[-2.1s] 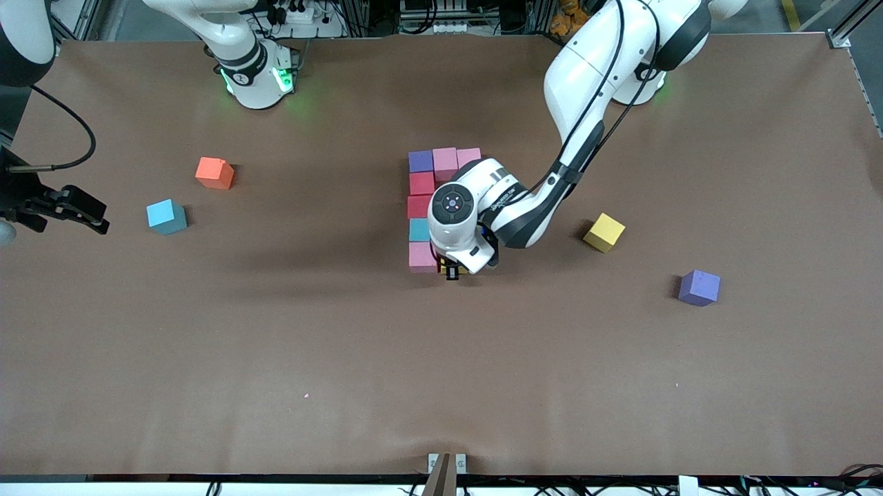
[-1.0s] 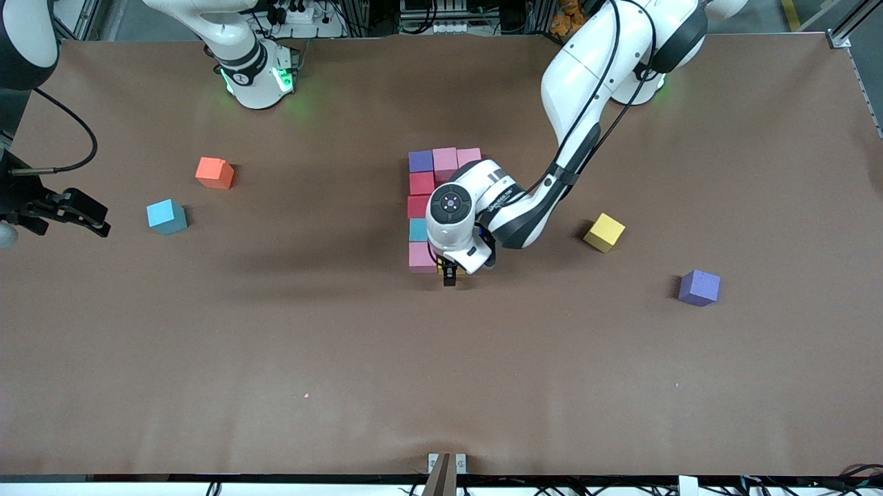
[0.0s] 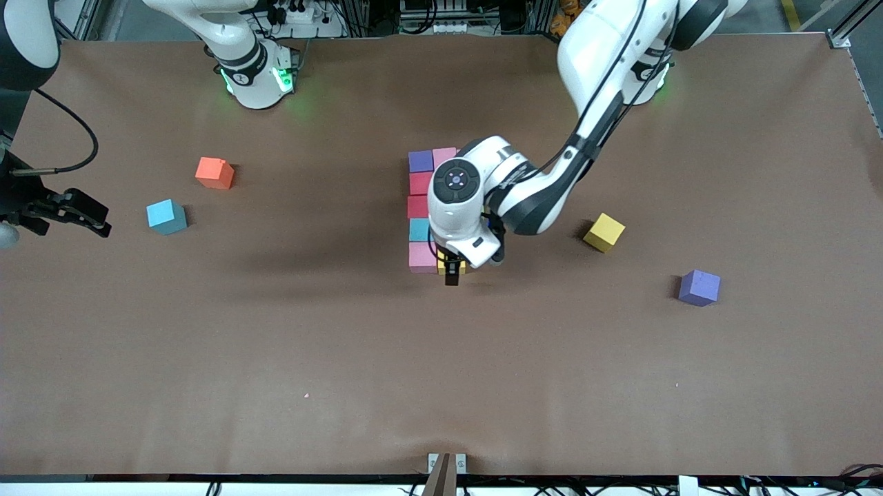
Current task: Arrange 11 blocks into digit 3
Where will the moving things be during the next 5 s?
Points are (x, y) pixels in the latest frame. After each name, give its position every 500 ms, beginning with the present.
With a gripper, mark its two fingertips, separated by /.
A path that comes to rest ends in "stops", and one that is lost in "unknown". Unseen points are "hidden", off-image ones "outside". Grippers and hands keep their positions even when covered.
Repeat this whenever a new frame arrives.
yellow block: (604, 233) (604, 233) hidden (604, 233) (604, 233) (604, 233) (604, 233) (601, 236) (572, 249) (525, 265) (510, 265)
robot's left gripper: (452, 277)/(452, 240) (511, 273)/(524, 235) (569, 250)/(596, 220) (604, 257)/(626, 229) (616, 254)/(636, 225) (606, 255)/(625, 226) (596, 247)/(615, 220) (596, 247)/(608, 230) (568, 263)/(576, 244) (522, 278)/(526, 257) (500, 281)/(501, 260)

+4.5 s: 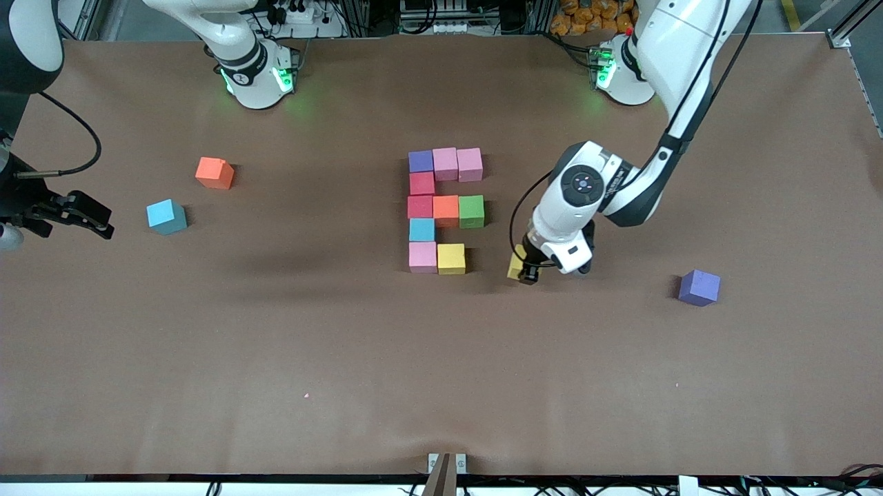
yellow block: (526, 265) (510, 265) (494, 266) (486, 263) (481, 260) stops
robot's left gripper: (524, 277)/(527, 257) (500, 281)/(502, 260) (491, 282)/(488, 261) (482, 272)/(480, 251) (482, 272)/(479, 252) (478, 272)/(476, 252) (478, 275)/(476, 251) (479, 280)/(477, 247) (478, 280)/(476, 247) (480, 279)/(478, 244) (493, 278)/(498, 242)

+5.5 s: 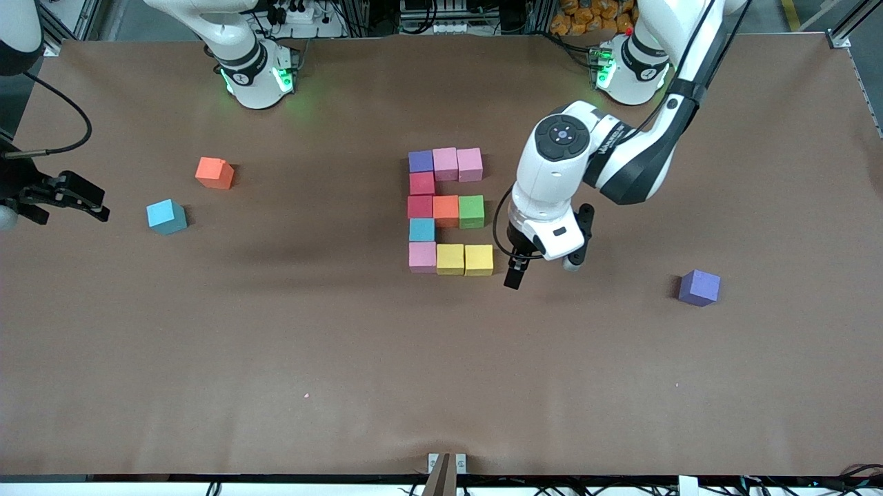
robot's left gripper: (511, 285)/(521, 248) (526, 282)/(546, 248) (535, 273)/(563, 243) (555, 270)/(588, 242) (580, 266)/(621, 243) (604, 259)/(652, 243) (632, 256)/(683, 244) (664, 248)/(718, 238) (703, 222)/(759, 212) (714, 199)/(769, 190) (718, 186)/(775, 178)

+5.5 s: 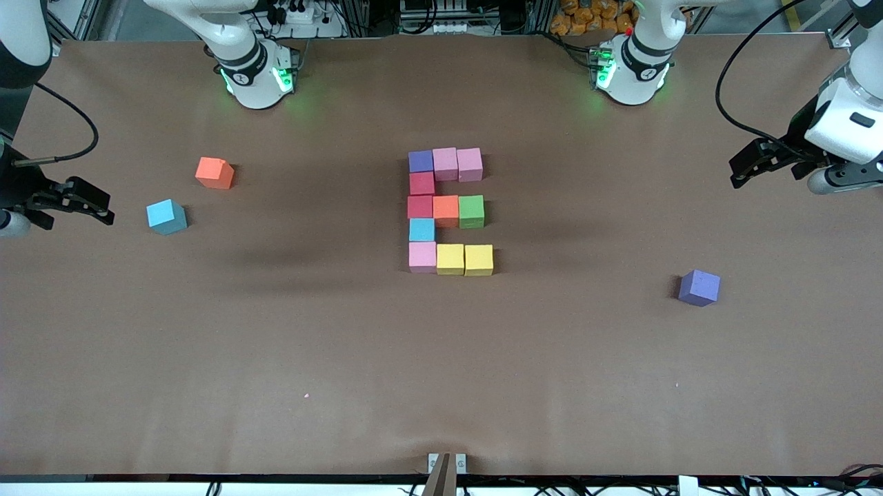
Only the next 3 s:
robot's left gripper: (735, 185)/(790, 176) (734, 183)/(786, 175) (727, 179)/(781, 172) (716, 176)/(772, 172) stops

